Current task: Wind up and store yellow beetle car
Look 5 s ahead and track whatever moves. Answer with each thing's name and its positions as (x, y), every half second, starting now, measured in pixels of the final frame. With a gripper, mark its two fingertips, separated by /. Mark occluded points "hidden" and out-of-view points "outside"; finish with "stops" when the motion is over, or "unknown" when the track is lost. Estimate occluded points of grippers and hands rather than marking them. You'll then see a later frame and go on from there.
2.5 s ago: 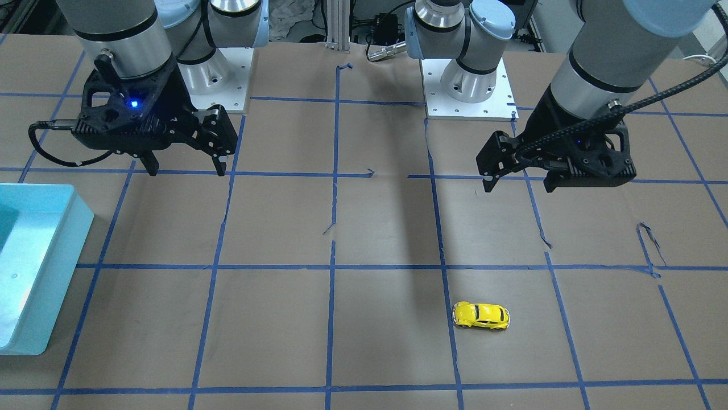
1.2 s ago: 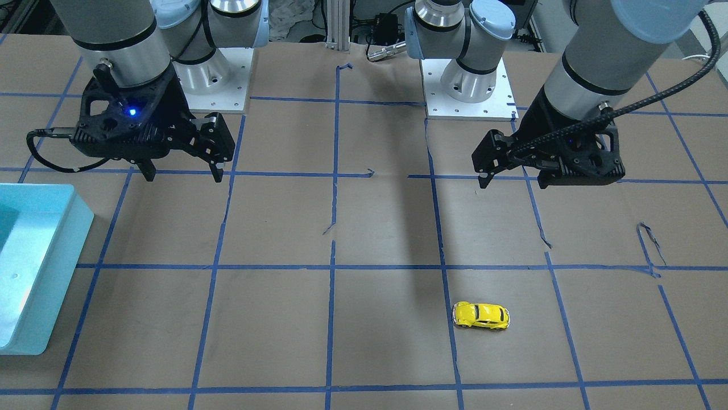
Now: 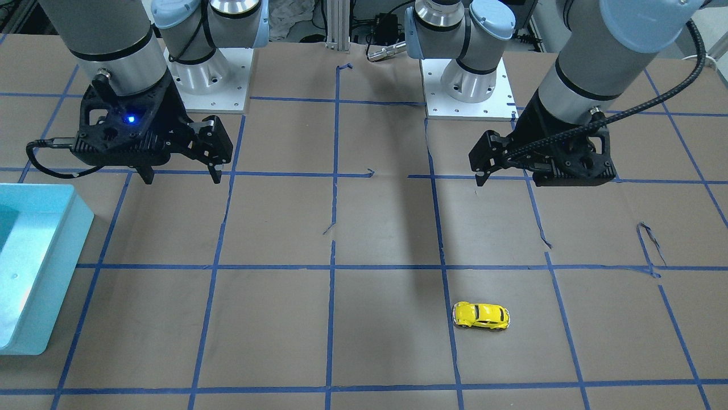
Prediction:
robot's left gripper: (532, 182)/(480, 182) (531, 182)/(479, 182) (535, 188)/(484, 190) (534, 196)/(490, 214) (516, 233)/(495, 269) (492, 262)/(486, 304) (481, 273)/(478, 314) (476, 287)/(473, 327) (477, 293)/(475, 331) (486, 297)/(486, 335) (482, 305)/(482, 326)
robot's right gripper: (215, 179)/(153, 180) (218, 169)/(158, 170) stops

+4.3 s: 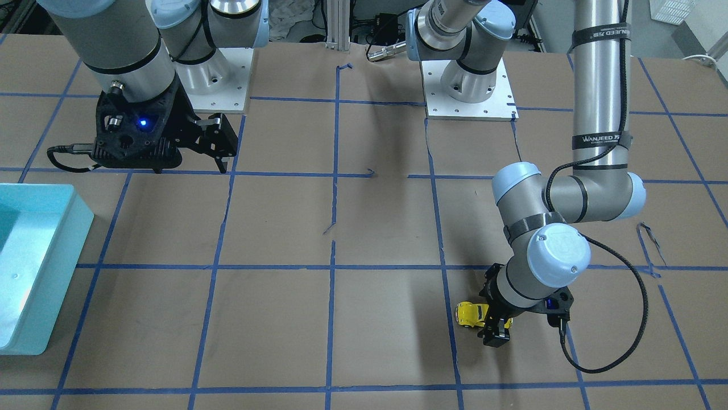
yellow beetle toy car: (483, 315) (483, 315) (474, 316) (460, 313) (453, 308) (462, 307) (472, 306) (491, 305) (512, 304) (523, 303) (524, 303)
robot's left gripper: (482, 296)/(481, 334) (485, 297)/(485, 333) (477, 307)/(477, 327) (457, 303)/(458, 324) (449, 298)/(451, 319) (451, 299)/(452, 319) (470, 297)/(471, 317) (489, 295)/(490, 315) (509, 294)/(511, 314) (526, 292)/(529, 311) (536, 289)/(539, 308)

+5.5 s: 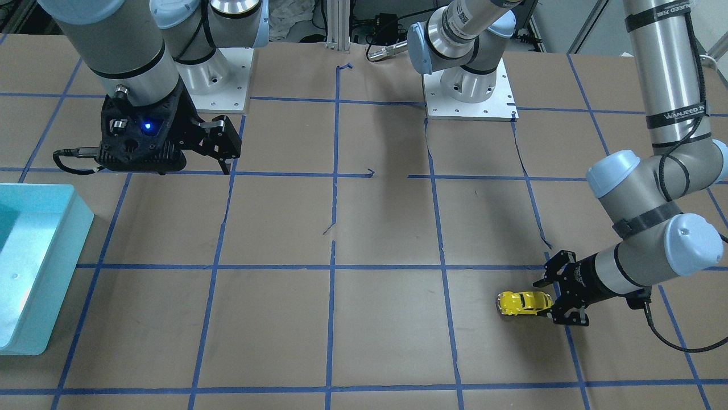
yellow beetle toy car: (526, 303) (454, 304) (413, 305) (390, 305) stops
robot's left gripper: (535, 288)/(539, 312) (534, 278)/(539, 313) (539, 263)/(542, 299) (559, 239)/(548, 273) (608, 195)/(571, 224) (609, 167)/(562, 185) (600, 157)/(548, 166) (576, 147)/(522, 152) (555, 145)/(502, 145) (556, 144)/(502, 144) (562, 144)/(509, 146)
robot's right gripper: (224, 170)/(166, 171) (224, 170)/(166, 171) (224, 170)/(166, 171) (224, 170)/(166, 171) (223, 170)/(164, 171) (219, 170)/(158, 171) (217, 174)/(154, 178) (221, 176)/(159, 187) (239, 216)/(185, 247) (289, 241)/(266, 287) (348, 254)/(352, 298)

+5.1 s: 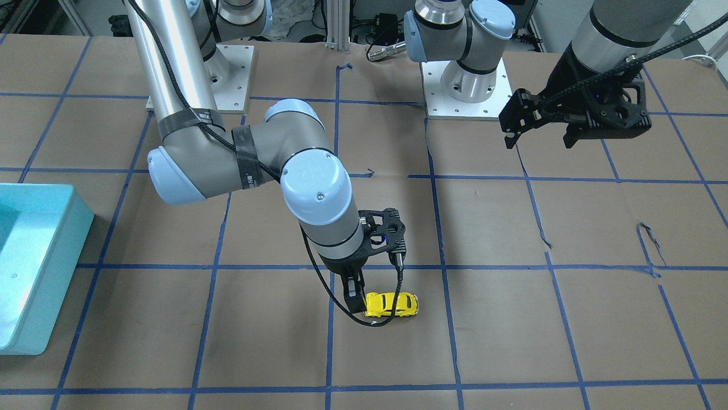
yellow beetle toy car: (389, 305) (389, 305) (389, 305) (389, 305) (367, 305) (317, 308) (239, 302) (133, 285) (27, 269) (8, 262) (14, 260)
robot's left gripper: (562, 144)/(509, 146) (563, 145)/(510, 146) (564, 146)/(510, 146) (564, 146)/(511, 146) (564, 147)/(511, 147) (564, 147)/(511, 147) (561, 151)/(507, 151) (551, 152)/(498, 151) (542, 153)/(489, 150) (540, 154)/(487, 151) (536, 152)/(484, 149)
robot's right gripper: (355, 257)/(360, 300) (382, 274)/(391, 316) (387, 275)/(395, 316) (385, 281)/(393, 316) (383, 291)/(388, 310) (344, 296)/(347, 317) (236, 296)/(234, 320) (101, 286)/(91, 312) outside outside outside

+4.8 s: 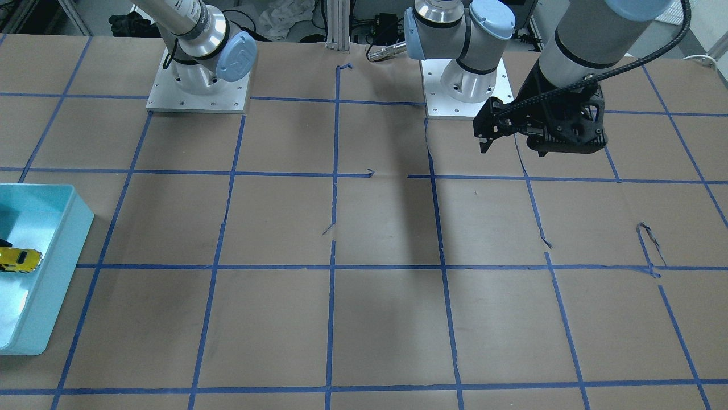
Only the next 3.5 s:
robot's right gripper: (5, 250)/outside outside (33, 196)/outside (106, 177)/(44, 204) (164, 156)/(100, 170) (180, 155)/(117, 159) (196, 154)/(135, 154) (195, 154)/(134, 154)

